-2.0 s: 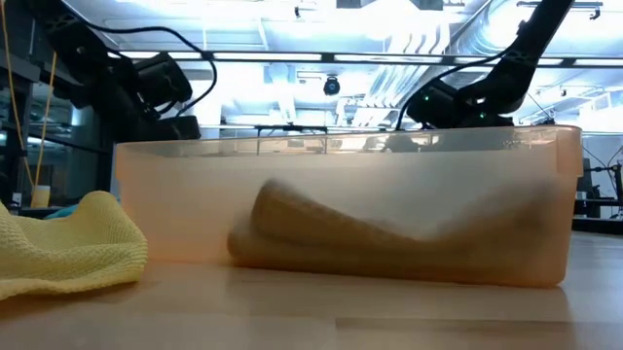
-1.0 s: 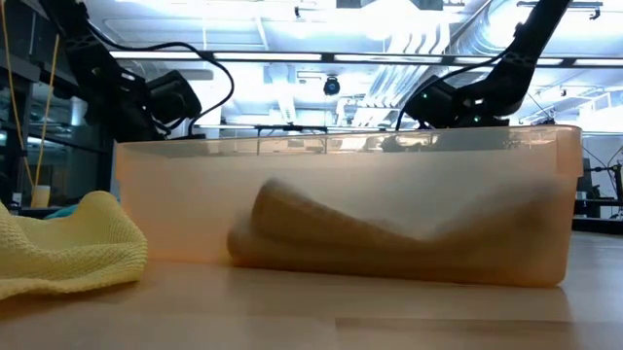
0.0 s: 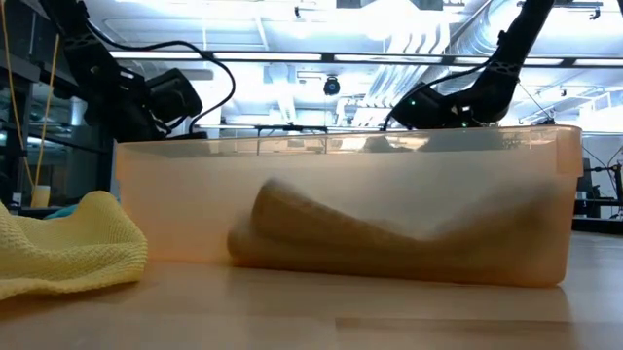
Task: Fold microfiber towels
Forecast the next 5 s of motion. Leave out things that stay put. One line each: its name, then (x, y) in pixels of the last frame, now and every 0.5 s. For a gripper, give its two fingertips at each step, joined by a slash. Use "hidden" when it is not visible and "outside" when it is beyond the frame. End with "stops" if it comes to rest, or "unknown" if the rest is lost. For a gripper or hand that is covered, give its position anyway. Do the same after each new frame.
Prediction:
robot's left gripper: (198, 225)/(198, 225) (234, 226)/(234, 226) (267, 227)/(267, 227) (268, 227)/(268, 227) (268, 226)/(268, 226) (268, 225)/(268, 225) (260, 180)/(260, 180) (298, 167)/(298, 167) (285, 213)/(285, 213) (270, 195)/(270, 195) (245, 201)/(245, 201)
robot's right gripper: (372, 215)/(383, 226) (419, 195)/(420, 196) (418, 182)/(418, 182) (354, 175)/(354, 175) (304, 187)/(304, 187) (291, 172)/(302, 182) (288, 127)/(303, 150) (359, 151)/(370, 164) (371, 177)/(374, 180) (353, 163)/(361, 172) (332, 202)/(358, 228)

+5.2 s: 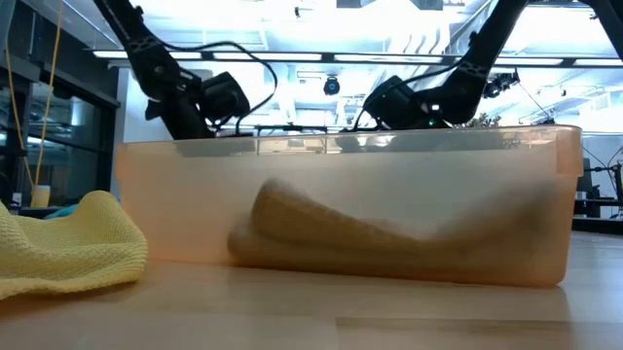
yellow microfiber towel: hidden hidden hidden (333, 139) (324, 96) (309, 79) (268, 91) (281, 108) (331, 130) (381, 152) (401, 160)
robot's left gripper: (240, 215)/(240, 215) (253, 226)/(253, 226) (255, 226)/(255, 226) (252, 129)/(252, 129) (243, 98)/(243, 98) stops
robot's right gripper: (326, 202)/(350, 230) (324, 208)/(348, 236) (329, 215)/(340, 228) (350, 149)/(350, 149) (345, 41)/(345, 41) (338, 51)/(338, 51) (282, 25)/(282, 25) (355, 101)/(355, 101) (436, 154)/(436, 154) (432, 155)/(457, 163) (387, 69)/(415, 95)

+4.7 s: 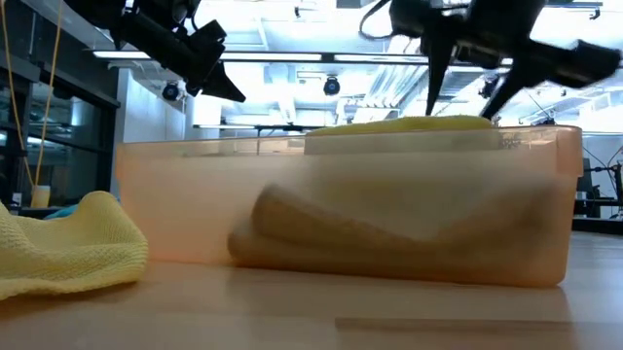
robot's left gripper: (244, 100)/(244, 100) (244, 100)/(244, 100) (243, 102)/(243, 102) (240, 106)/(240, 106) (240, 106)/(240, 106) (240, 106)/(240, 106) (240, 106)/(240, 106) (239, 86)/(239, 86) (222, 97)/(222, 97) (180, 147)/(185, 144) (148, 214)/(155, 216)
robot's right gripper: (427, 127)/(465, 142) (381, 88)/(385, 97) (358, 131)/(358, 131) (340, 190)/(340, 190) (365, 191)/(365, 191) (423, 146)/(423, 146) (440, 192)/(440, 192) (372, 115)/(372, 115) (361, 102)/(361, 102) (362, 109)/(362, 109) (364, 112)/(364, 112)

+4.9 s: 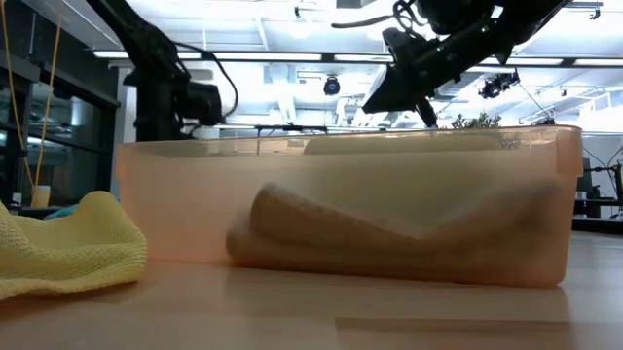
teal microfiber towel: (95, 220) (95, 220) (99, 219) (218, 177) (313, 144) hidden hidden hidden hidden (246, 190) (247, 191)
robot's left gripper: (151, 208)/(159, 208) (155, 223)/(158, 226) (174, 219)/(174, 219) (296, 106)/(296, 106) (282, 80)/(282, 80) (237, 160)/(237, 160) (237, 160)/(237, 160) (243, 156)/(243, 156) (243, 156)/(243, 156) (250, 116)/(250, 116) (248, 133)/(248, 133)
robot's right gripper: (363, 111)/(363, 111) (364, 113)/(364, 113) (364, 112)/(364, 112) (364, 112)/(364, 112) (365, 113)/(365, 113) (348, 163)/(356, 171) (342, 202)/(352, 205) (345, 215)/(352, 217) (344, 215)/(345, 215) (349, 167)/(349, 167) (327, 185)/(334, 189)

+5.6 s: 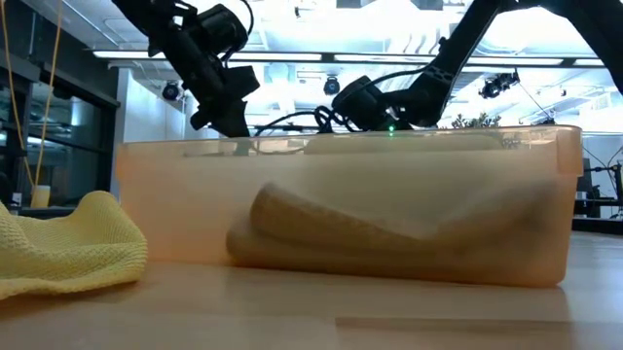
teal microfiber towel: (248, 193) (248, 193) (248, 193) (255, 187) (291, 162) (295, 147) (296, 161) hidden hidden hidden (214, 156)
robot's left gripper: (250, 146)/(250, 146) (253, 144)/(253, 144) (253, 144)/(253, 144) (246, 135)/(246, 135) (236, 96)/(236, 96) (238, 83)/(238, 83) (233, 124)/(233, 124) (201, 159)/(201, 159) (214, 146)/(214, 146) (237, 87)/(237, 87) (242, 87)/(242, 87)
robot's right gripper: (305, 210)/(314, 210) (306, 212)/(312, 212) (307, 219)/(312, 219) (307, 181)/(307, 181) (356, 104)/(356, 104) (359, 82)/(359, 82) (360, 119)/(360, 119) (374, 161)/(374, 161) (362, 141)/(362, 141) (368, 80)/(368, 80) (364, 97)/(364, 97)

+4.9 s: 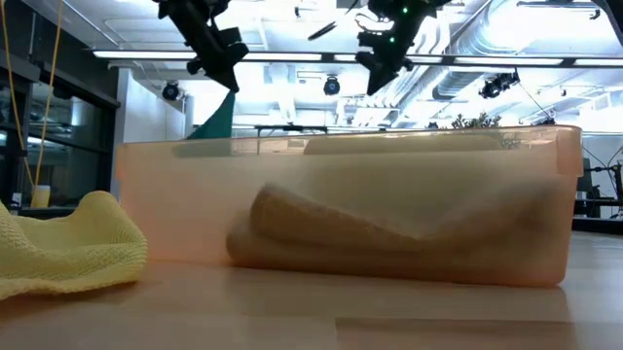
teal microfiber towel: (202, 157) (261, 148) (281, 145) (277, 145) (275, 144) (272, 144) (271, 144) (276, 143) (290, 143) (298, 150) (299, 166)
robot's left gripper: (237, 90)/(237, 90) (267, 71)/(267, 71) (276, 71)/(276, 71) (284, 65)/(284, 65) (286, 63)/(286, 63) (286, 63)/(286, 63) (286, 63)/(286, 63) (286, 63)/(286, 63) (265, 59)/(265, 59) (265, 84)/(265, 84) (254, 99)/(254, 99)
robot's right gripper: (368, 93)/(368, 93) (358, 90)/(358, 90) (341, 134)/(341, 134) (314, 168)/(318, 171) (314, 185)/(319, 185) (305, 194)/(311, 195) (308, 197)/(309, 197) (312, 196)/(313, 196) (343, 110)/(343, 110) (355, 79)/(355, 79) (354, 97)/(354, 97)

